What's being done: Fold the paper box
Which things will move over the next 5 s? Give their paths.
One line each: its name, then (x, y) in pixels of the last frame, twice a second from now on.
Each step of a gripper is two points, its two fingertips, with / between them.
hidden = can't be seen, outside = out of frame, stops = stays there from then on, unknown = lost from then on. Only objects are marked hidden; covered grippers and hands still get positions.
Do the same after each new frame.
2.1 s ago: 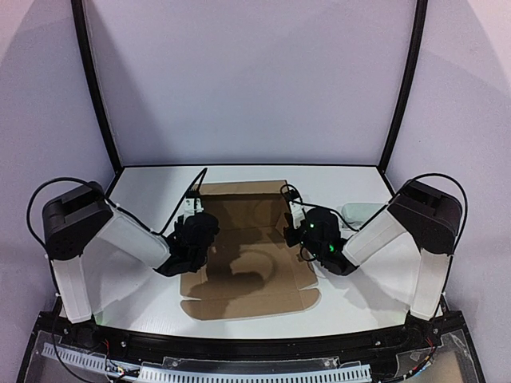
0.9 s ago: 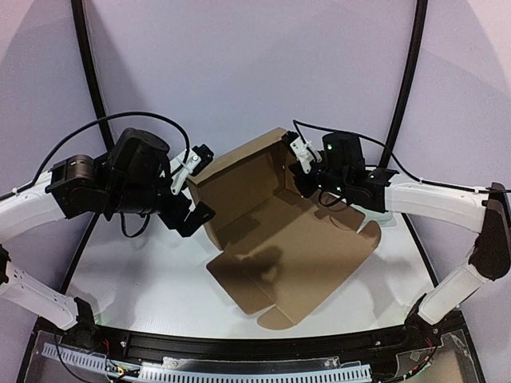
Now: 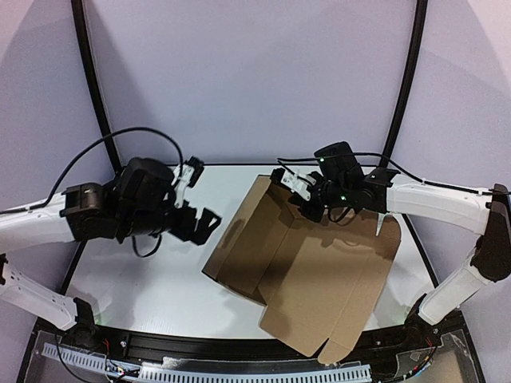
brown cardboard box: (302, 262) (301, 258) (300, 255) (299, 252) (297, 248) (294, 246) (290, 244) (295, 247) (301, 250) (308, 260) (302, 253)
left gripper: (207, 222)/(221, 219) (238, 214)/(249, 213) (250, 215)/(259, 219) (251, 215)/(257, 217) (249, 212)/(256, 214) (248, 209)/(254, 212) (247, 209)/(252, 211) (250, 213)/(255, 215) (250, 214)/(257, 217) (249, 220)/(256, 223) (246, 214)/(253, 216)
right gripper: (287, 200)/(291, 197) (283, 196)/(286, 193) (280, 191)/(283, 188) (278, 191)/(281, 188) (276, 195)/(279, 192) (275, 198)/(278, 195) (269, 197)/(272, 194) (264, 188)/(267, 185) (264, 187)/(269, 184) (270, 191)/(274, 188) (266, 180)/(270, 177)

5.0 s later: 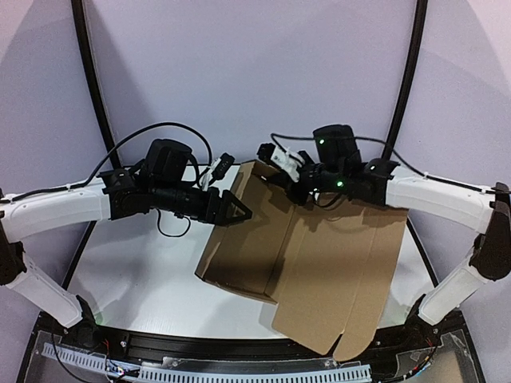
brown cardboard box: (302, 252) (291, 242) (293, 242) (296, 243) (297, 243) (282, 229) (262, 213) (224, 198) (209, 211) (196, 228) (196, 228)
left gripper: (246, 213)/(252, 215) (243, 203)/(249, 206) (244, 205)/(250, 207) (245, 207)/(251, 209) (245, 208)/(252, 211) (228, 206)/(234, 208) (209, 204)/(215, 205) (182, 211)/(187, 212) (161, 213)/(169, 219) (138, 206)/(152, 210) (140, 232)/(155, 209)
right gripper: (266, 180)/(270, 176) (262, 199)/(265, 195) (260, 192)/(264, 188) (259, 185)/(263, 181) (258, 180)/(262, 176) (270, 161)/(287, 145) (284, 144)/(313, 119) (309, 143)/(339, 130) (322, 154)/(350, 149) (342, 162)/(362, 161) (366, 174)/(383, 175)

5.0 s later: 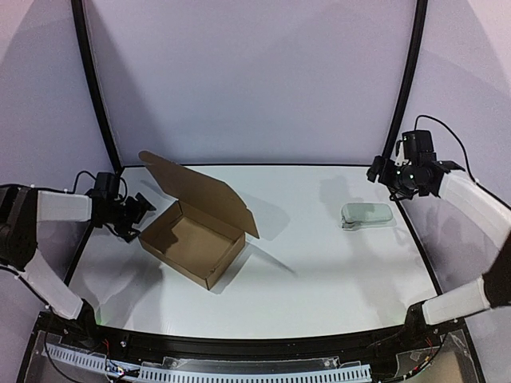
brown cardboard box: (196, 228) (236, 223) (245, 222) (245, 222) (245, 222) (235, 221) (227, 223) (226, 222) (225, 221) (227, 221) (230, 219)
mint green zippered case: (366, 214) (366, 214) (366, 214) (366, 214) (352, 197) (305, 209) (258, 219) (225, 231) (216, 243) (218, 242) (221, 242)
left gripper: (140, 234)/(156, 209) (184, 258)/(203, 236) (198, 252)/(212, 233) (133, 247)/(152, 228) (131, 224)/(144, 225) (131, 213)/(143, 213) (135, 213)/(146, 210) (141, 214)/(152, 211) (153, 206)/(164, 204) (164, 197)/(172, 195) (171, 197)/(175, 195)
right gripper: (367, 175)/(385, 176) (362, 192)/(384, 215) (357, 197)/(378, 220) (354, 199)/(373, 219) (344, 192)/(352, 188) (300, 215)/(307, 200) (260, 233)/(260, 214) (236, 233)/(231, 209) (255, 203)/(259, 175) (278, 173)/(289, 155) (278, 179)/(281, 175)

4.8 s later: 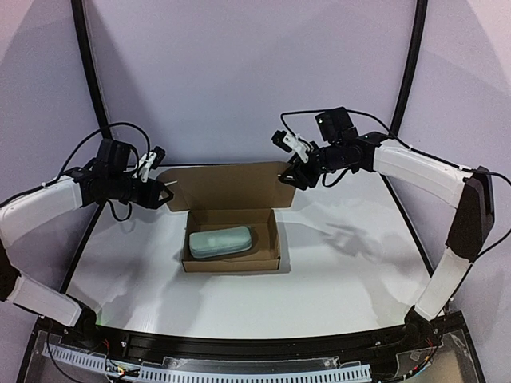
brown cardboard box: (230, 220) (231, 218) (232, 216) (232, 213) (232, 210) (231, 207) (229, 207) (233, 210) (232, 209) (234, 218) (226, 235)
left gripper: (170, 197)/(174, 195) (172, 196)/(176, 194) (175, 194)/(178, 193) (177, 193)/(180, 191) (179, 191)/(182, 188) (181, 188)/(184, 185) (179, 190)/(182, 187) (180, 199)/(184, 196) (183, 199)/(186, 196) (185, 215)/(189, 212) (186, 245)/(191, 243)
right gripper: (278, 179)/(281, 175) (278, 178)/(281, 174) (278, 178)/(282, 174) (276, 178)/(279, 174) (271, 177)/(274, 173) (266, 175)/(269, 171) (266, 179)/(269, 175) (267, 184)/(271, 180) (268, 185)/(271, 181) (274, 191)/(277, 187) (268, 203)/(272, 200)

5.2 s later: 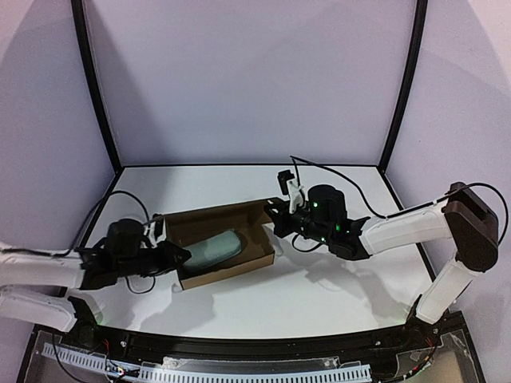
brown cardboard box: (221, 242) (218, 247) (217, 251) (217, 256) (217, 256) (217, 256) (218, 256) (219, 256) (219, 255) stops
mint green zippered case: (210, 251) (206, 256) (205, 259) (203, 260) hidden hidden hidden hidden hidden hidden hidden
left gripper: (186, 257)/(192, 255) (167, 238)/(177, 236) (165, 217)/(176, 218) (185, 231)/(199, 230) (188, 244)/(201, 243) (190, 240)/(203, 239) (192, 235)/(205, 232) (201, 229)/(214, 225) (193, 211)/(206, 208) (184, 223)/(197, 215) (181, 248)/(194, 234)
right gripper: (263, 208)/(268, 205) (261, 210)/(265, 207) (259, 213)/(263, 210) (259, 256)/(275, 232) (293, 275)/(301, 243) (244, 225)/(257, 203) (234, 240)/(247, 225) (234, 237)/(246, 222) (251, 217)/(262, 203) (255, 217)/(267, 203) (256, 224)/(268, 210)

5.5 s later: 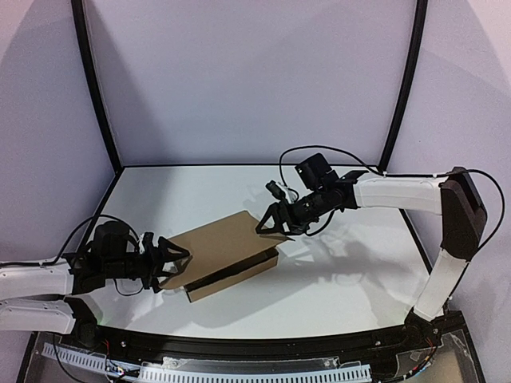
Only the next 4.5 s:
brown cardboard box: (225, 255) (225, 256) (228, 255) (231, 255) (233, 254) (232, 253) (233, 254) stops
left gripper: (177, 274)/(190, 254) (176, 273)/(193, 252) (182, 276)/(201, 259) (188, 274)/(205, 262) (184, 273)/(204, 260) (164, 268)/(187, 256) (168, 275)/(192, 262) (178, 272)/(196, 262) (169, 259)/(190, 249) (157, 245)/(179, 235)
right gripper: (256, 231)/(269, 218) (257, 231)/(269, 218) (259, 232)/(271, 219) (263, 237)/(274, 225) (264, 241)/(275, 228) (263, 240)/(274, 228) (265, 238)/(276, 226) (266, 238)/(277, 227) (271, 234)/(282, 222) (276, 228)/(289, 215)

